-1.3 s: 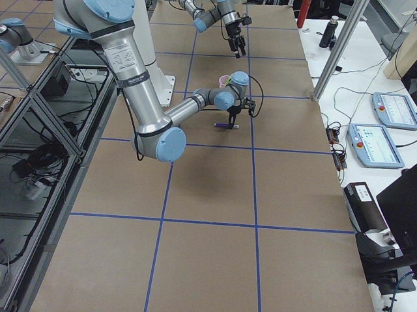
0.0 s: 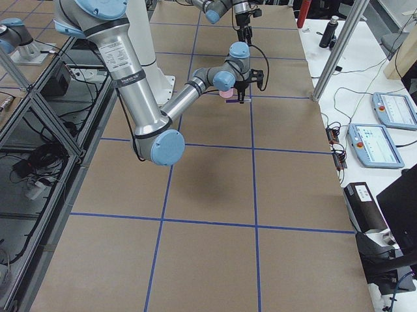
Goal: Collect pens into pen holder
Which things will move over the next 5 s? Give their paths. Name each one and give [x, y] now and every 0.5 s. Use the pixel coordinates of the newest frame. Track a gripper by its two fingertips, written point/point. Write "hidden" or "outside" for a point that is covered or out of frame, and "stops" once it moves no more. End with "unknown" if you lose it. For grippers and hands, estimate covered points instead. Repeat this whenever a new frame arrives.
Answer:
purple marker pen: [238, 101] [244, 84] [248, 72] [244, 71] [240, 70] [236, 70] [233, 76] [230, 82] stops
robot's left gripper: [249, 49]/[244, 51] [252, 35]/[249, 38] [254, 26]/[251, 31] [256, 24]/[254, 29] [256, 25]/[254, 31] [256, 25]/[254, 31] [256, 26]/[254, 31] [257, 26]/[254, 31] [258, 23]/[255, 28] [257, 14]/[254, 20] [257, 11]/[254, 18]
robot's right gripper: [242, 101]/[242, 104] [250, 81]/[250, 84] [249, 66]/[250, 69] [241, 65]/[243, 68] [239, 66]/[241, 68] [240, 66]/[241, 68] [237, 69]/[238, 71] [235, 66]/[239, 73] [236, 64]/[244, 74] [246, 87]/[250, 100] [252, 124]/[253, 137]

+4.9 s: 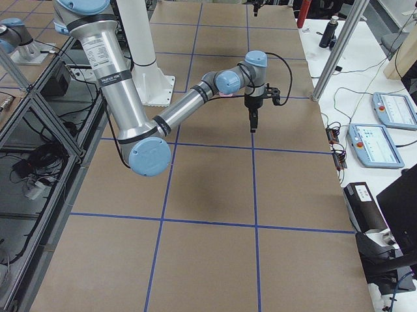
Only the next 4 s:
robot's left gripper: [257, 11]/[254, 18] [254, 11]/[252, 19] [253, 3]/[252, 10] outside/[244, 4] outside/[236, 4] outside/[232, 1] stops
robot's right gripper: [251, 119]/[252, 132] [248, 149]/[247, 162] [249, 167]/[246, 185] [242, 198]/[242, 220] [231, 206]/[229, 229] stops

